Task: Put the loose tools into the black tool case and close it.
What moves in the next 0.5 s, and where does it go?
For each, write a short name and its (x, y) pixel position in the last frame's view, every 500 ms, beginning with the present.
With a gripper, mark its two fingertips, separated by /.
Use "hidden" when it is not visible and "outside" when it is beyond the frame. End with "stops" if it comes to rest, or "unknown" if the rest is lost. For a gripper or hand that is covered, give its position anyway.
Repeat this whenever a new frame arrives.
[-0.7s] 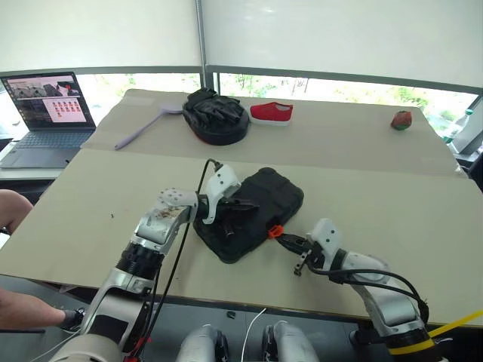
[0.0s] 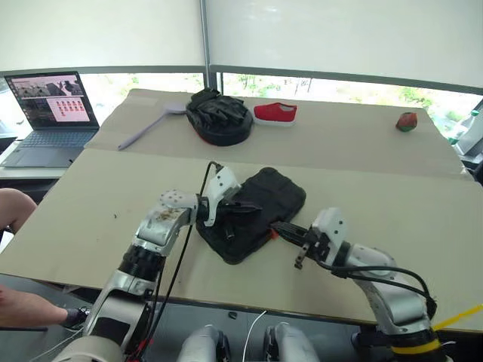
left gripper: (261, 207)/(262, 209) (188, 198)/(199, 218)
right gripper: (272, 223)/(270, 225) (326, 227)/(324, 231)

